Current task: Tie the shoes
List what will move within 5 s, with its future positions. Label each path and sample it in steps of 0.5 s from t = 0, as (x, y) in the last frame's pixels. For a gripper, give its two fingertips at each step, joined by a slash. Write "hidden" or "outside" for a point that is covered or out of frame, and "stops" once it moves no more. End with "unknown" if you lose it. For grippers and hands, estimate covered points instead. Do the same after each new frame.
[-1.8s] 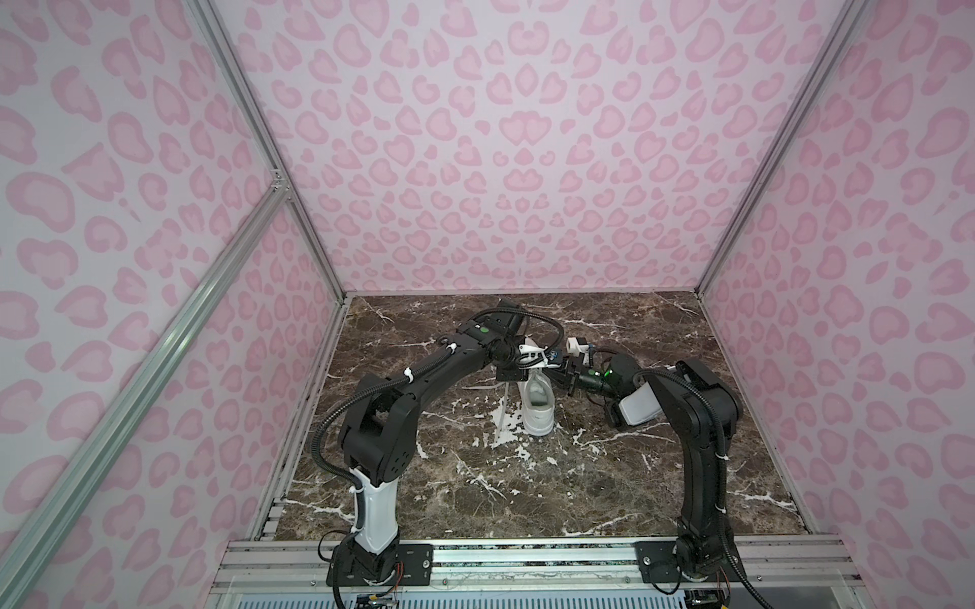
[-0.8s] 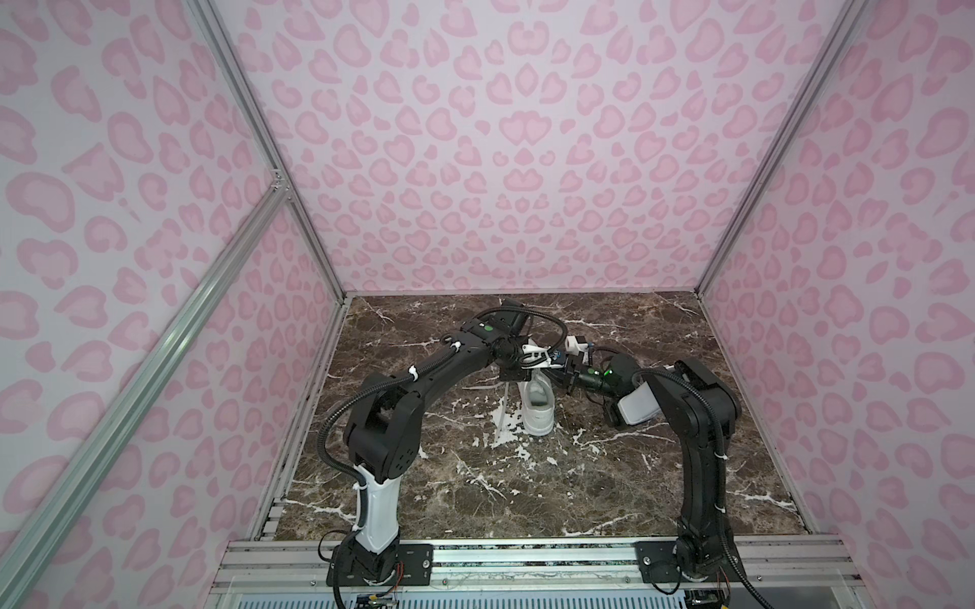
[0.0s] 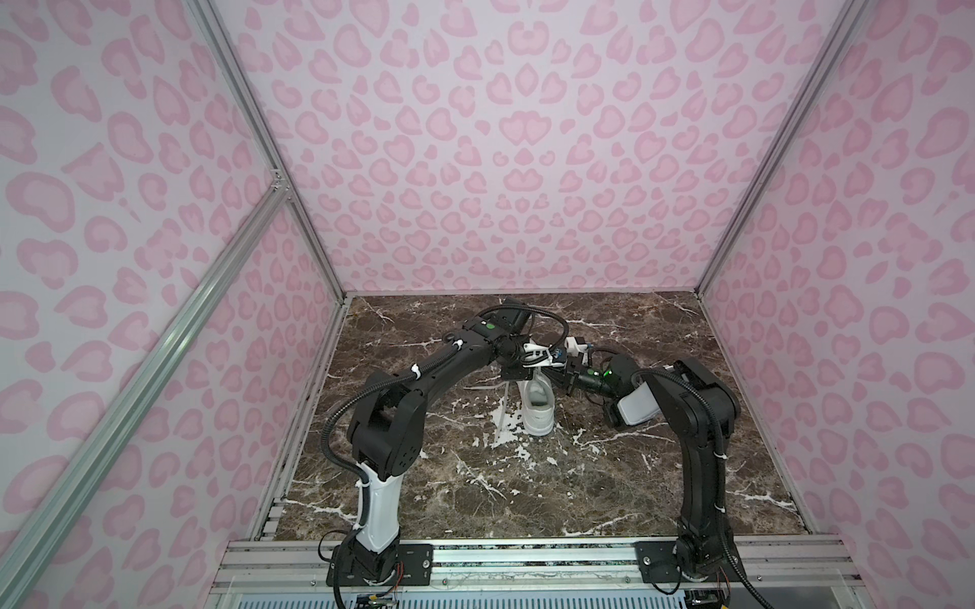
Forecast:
robot's left gripper: (535, 366)/(535, 366) (533, 363)/(533, 368) (514, 328)/(521, 347) (528, 319)/(544, 329) (527, 331)/(545, 337) (531, 336)/(549, 340) (540, 346)/(554, 350) (544, 354)/(549, 355) (540, 340)/(540, 340) stops
robot's right gripper: (537, 362)/(536, 364) (536, 363)/(536, 363) (535, 363)/(535, 363) (535, 369)/(535, 369) (533, 363)/(533, 363) (533, 368)/(533, 368) (533, 369)/(533, 369) (533, 369)/(533, 369) (537, 372)/(537, 372) (545, 376)/(545, 376) (556, 378)/(556, 378)

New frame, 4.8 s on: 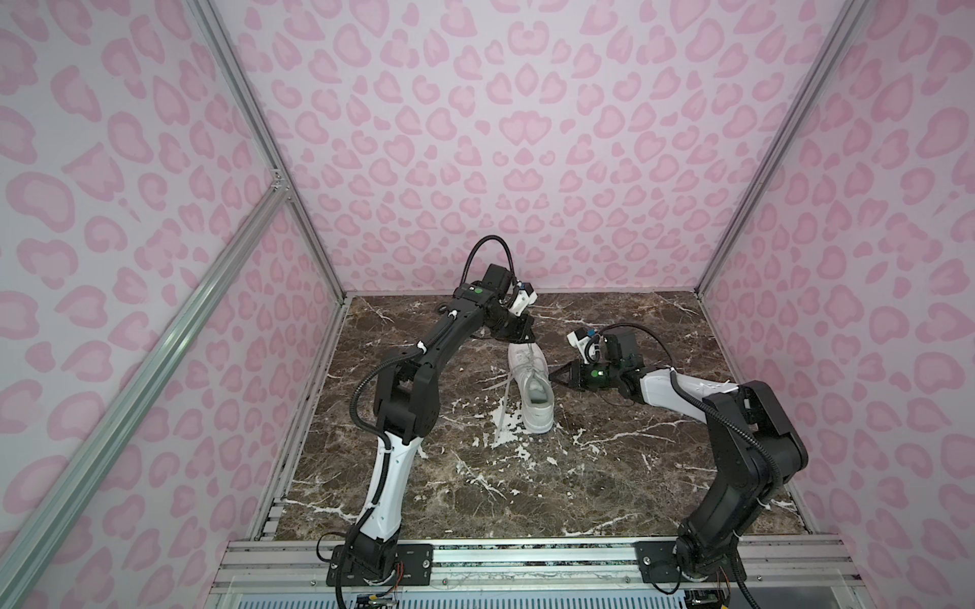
robot's right gripper: (550, 377)/(550, 377) (564, 375)/(564, 375) (569, 382)/(569, 382) (565, 374)/(572, 375) (542, 369)/(547, 365) (539, 375)/(543, 371) (545, 368)/(550, 365) (540, 371)/(542, 369) (540, 371)/(541, 371) (545, 376)/(545, 376) (552, 382)/(552, 382)

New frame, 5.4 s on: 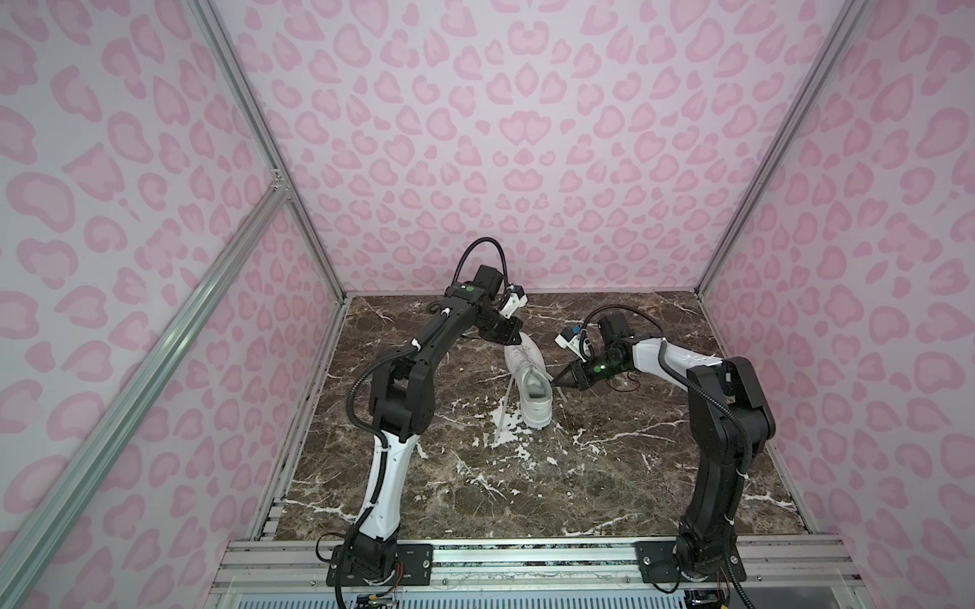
robot's left gripper: (520, 338)/(520, 338) (518, 340)/(518, 340) (518, 341)/(518, 341) (516, 342)/(516, 342) (514, 342)/(514, 342) (514, 342)/(514, 342) (520, 336)/(525, 337) (502, 331)/(520, 337) (478, 396)/(498, 404) (487, 407)/(505, 414) (496, 418)/(505, 422)
robot's right gripper: (554, 384)/(554, 384) (556, 386)/(556, 386) (557, 389)/(557, 389) (558, 390)/(558, 390) (558, 390)/(558, 390) (558, 390)/(558, 390) (553, 385)/(558, 383) (565, 378)/(572, 376) (567, 372)/(575, 369) stops

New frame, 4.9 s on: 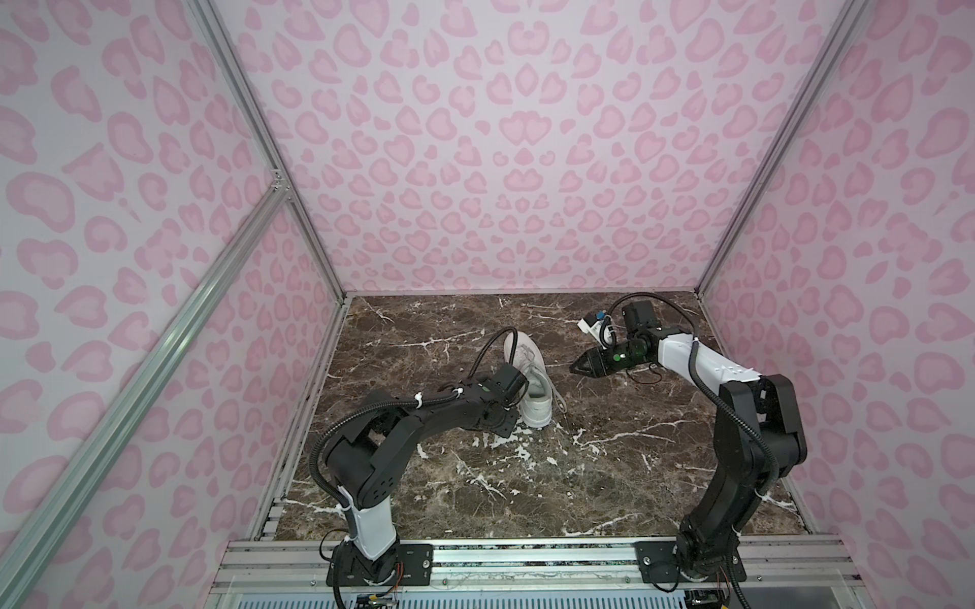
robot's left gripper: (493, 418)/(505, 423) (500, 416)/(500, 416) (491, 390)/(491, 390) (483, 363)/(483, 363) (484, 337)/(484, 337) (509, 310)/(509, 310) (542, 306)/(542, 306) (560, 318)/(566, 318) (519, 312)/(536, 312) (494, 318)/(512, 318) (505, 338)/(520, 337)
robot's right gripper: (571, 369)/(578, 367) (572, 369)/(578, 367) (548, 354)/(555, 352) (521, 345)/(529, 344) (524, 350)/(524, 350) (524, 349)/(524, 349) (519, 364)/(519, 364) stops

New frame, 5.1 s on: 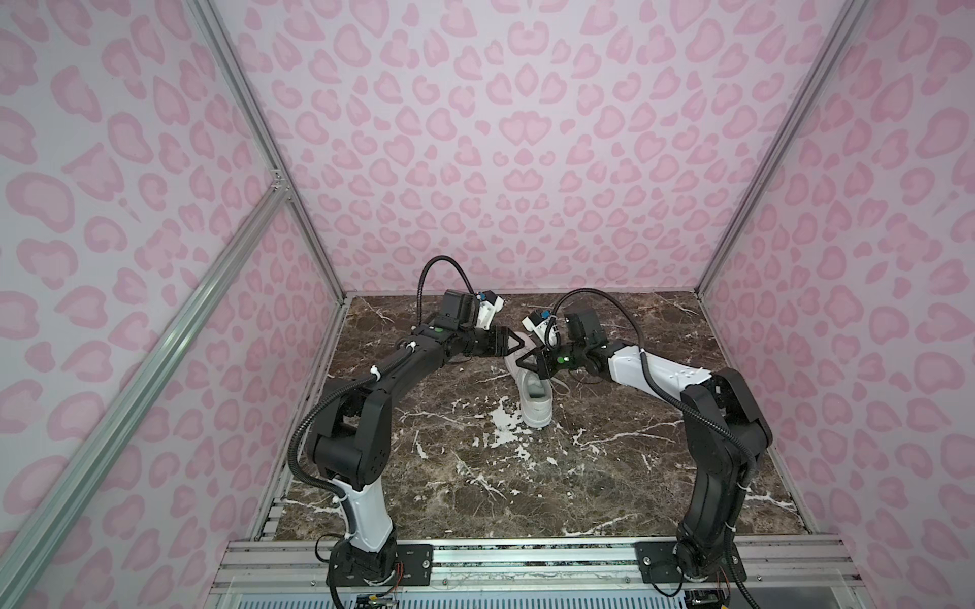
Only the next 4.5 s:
robot's right gripper: (517, 363)/(517, 363) (516, 362)/(516, 362) (533, 359)/(538, 355) (529, 364)/(534, 360) (526, 366)/(529, 363) stops

